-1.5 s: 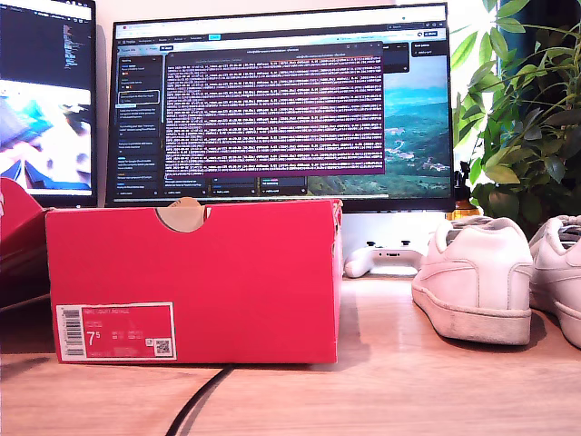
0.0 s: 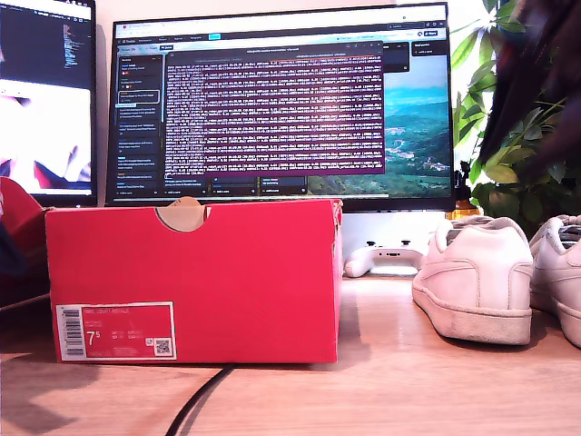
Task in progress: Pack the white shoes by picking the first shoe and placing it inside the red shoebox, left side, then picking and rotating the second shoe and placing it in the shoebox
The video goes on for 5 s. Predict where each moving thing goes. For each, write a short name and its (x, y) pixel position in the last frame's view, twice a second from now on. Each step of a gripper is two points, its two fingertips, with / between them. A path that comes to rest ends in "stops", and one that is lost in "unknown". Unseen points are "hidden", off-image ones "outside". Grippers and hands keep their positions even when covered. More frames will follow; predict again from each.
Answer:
white sneaker: (473, 281) (473, 281) (473, 281) (431, 238) (361, 167) (295, 119) (245, 159) (194, 200) (182, 227) (171, 254) (163, 271)
left gripper: (28, 268)/(22, 272) (35, 264)/(29, 267) (42, 260)/(35, 263) (43, 259)/(37, 263) (40, 260)/(34, 264) stops
right gripper: (481, 163)/(516, 184) (455, 208)/(495, 211) (429, 252)/(474, 237) (384, 218)/(429, 204) (328, 132)/(367, 132) (273, 72)/(308, 83) (226, 117)/(258, 127) (179, 161)/(208, 171) (169, 154)/(201, 165) (159, 147)/(195, 160) (233, 158)/(272, 166)

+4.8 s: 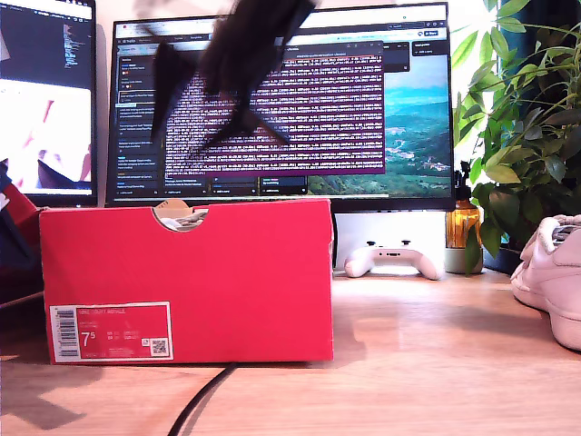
white sneaker: (562, 281) (562, 281) (562, 281) (562, 281) (562, 281) (562, 281) (553, 282) (484, 213) (403, 94) (339, 30) (302, 70)
right gripper: (153, 143)/(191, 156) (353, 180)/(395, 180) (399, 158)/(451, 156) (527, 169)/(579, 170) (548, 180)/(579, 178) (556, 246)/(579, 242) (563, 256)/(579, 256) (536, 212)/(566, 215) (515, 114)/(533, 124) outside (324, 71)/(333, 67)

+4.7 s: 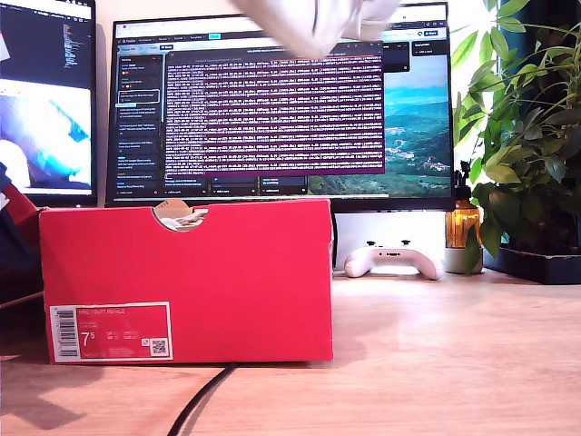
white sneaker: (313, 5) (294, 114) (281, 123) (275, 188) (283, 245) hidden hidden hidden hidden hidden hidden
right gripper: outside (324, 71)/(333, 67) (313, 82)/(323, 78) (301, 147)/(310, 143) (300, 203)/(310, 198) (280, 193)/(288, 188) (284, 159)/(289, 157) (271, 144)/(275, 143) (323, 145)/(327, 144) (373, 131)/(377, 130) (415, 111)/(420, 110)

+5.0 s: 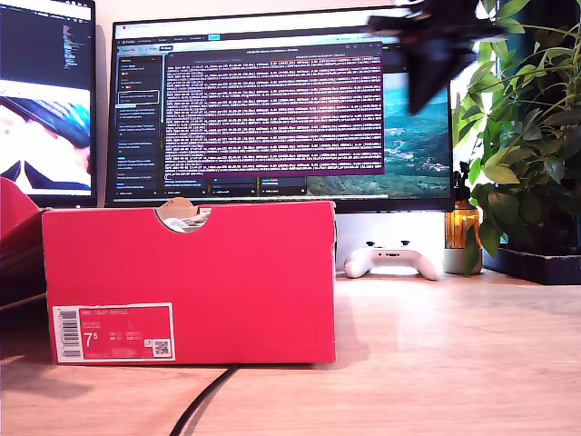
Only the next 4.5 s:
right gripper: (410, 114)/(415, 114) (496, 105)/(501, 104) outside outside outside outside outside outside outside outside

